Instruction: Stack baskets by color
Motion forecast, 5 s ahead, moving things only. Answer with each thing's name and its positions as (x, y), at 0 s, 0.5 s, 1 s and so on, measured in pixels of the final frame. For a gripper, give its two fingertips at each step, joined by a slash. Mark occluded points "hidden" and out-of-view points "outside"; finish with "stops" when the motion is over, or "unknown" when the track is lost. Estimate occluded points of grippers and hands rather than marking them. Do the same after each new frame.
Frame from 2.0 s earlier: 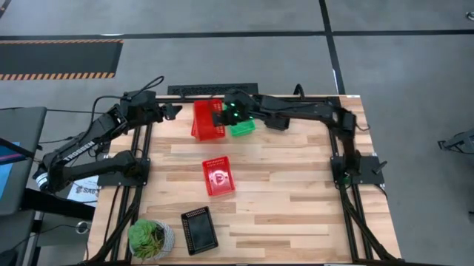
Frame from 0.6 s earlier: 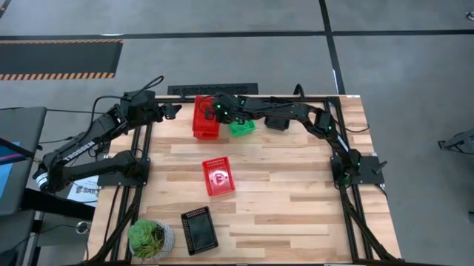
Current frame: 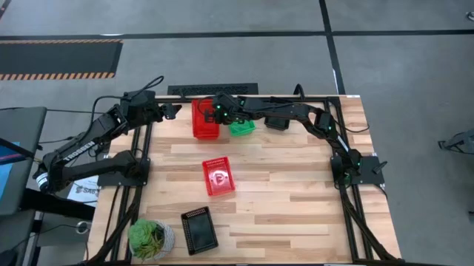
red plastic basket: (218, 176) (218, 176) (218, 176) (218, 176) (218, 176) (218, 176) (216, 162) (213, 144) (211, 129) (208, 121) (206, 116)
robot's right gripper: (214, 119)/(217, 119) (213, 119)/(218, 119) (212, 117)/(219, 117) (221, 145)/(228, 142) (230, 168)/(237, 162) (227, 176)/(235, 170) (232, 175)/(232, 174) (228, 156)/(228, 156) (217, 125)/(218, 125) (218, 107)/(218, 107) (215, 117)/(215, 117)

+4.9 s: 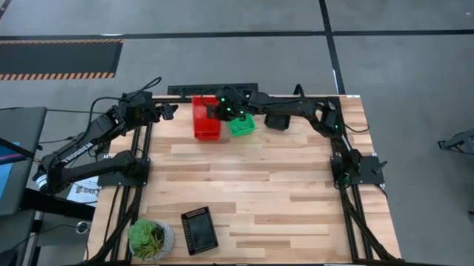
robot's right gripper: (215, 116)/(216, 116) (215, 118)/(216, 119) (214, 118)/(218, 118) (212, 117)/(220, 117) (214, 119)/(222, 118) (216, 120)/(218, 120) (209, 149)/(211, 148) (208, 183)/(215, 176) (209, 211)/(217, 203) (210, 214)/(218, 208) (207, 219)/(215, 213)

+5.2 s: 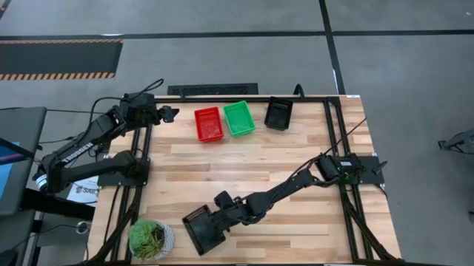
black plastic basket: (204, 230) (210, 225) (237, 160) (275, 114) (278, 111) (277, 113) (270, 117) (266, 119) stops
black plastic basket: (278, 114) (278, 114) (278, 114) (278, 114) (278, 114) (277, 115) (270, 118) (266, 120) stops
robot's left gripper: (170, 110)/(178, 109) (170, 110)/(178, 109) (170, 110)/(178, 109) (169, 109)/(177, 107) (169, 108)/(177, 107) (167, 107)/(175, 105) (165, 105)/(173, 103) (165, 105)/(174, 103) (168, 113)/(177, 111) (184, 102)/(189, 110) (175, 116)/(178, 123)
robot's right gripper: (209, 219)/(216, 213) (216, 213)/(216, 213) (245, 154)/(245, 154) (285, 113)/(286, 113) (289, 108)/(289, 108) (287, 111)/(289, 112) (275, 115)/(278, 115) (274, 109)/(283, 109) (279, 109)/(286, 105) (282, 132)/(282, 119) (290, 134)/(290, 124)

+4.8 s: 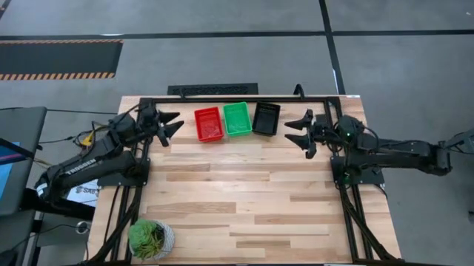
robot's left gripper: (180, 113)/(184, 121) (175, 122)/(177, 129) (179, 126)/(181, 132) (179, 126)/(182, 132) (181, 129)/(182, 135) (181, 129)/(183, 136) (181, 129)/(183, 136) (183, 134)/(183, 144) (185, 145)/(183, 157) (185, 145)/(185, 157) (185, 142)/(185, 153)
robot's right gripper: (285, 135)/(285, 123) (291, 138)/(292, 130) (290, 141)/(291, 133) (289, 148)/(291, 142) (303, 144)/(297, 137) (316, 141)/(311, 130) (304, 156)/(302, 145) (296, 161)/(295, 150) (295, 158)/(295, 147) stops

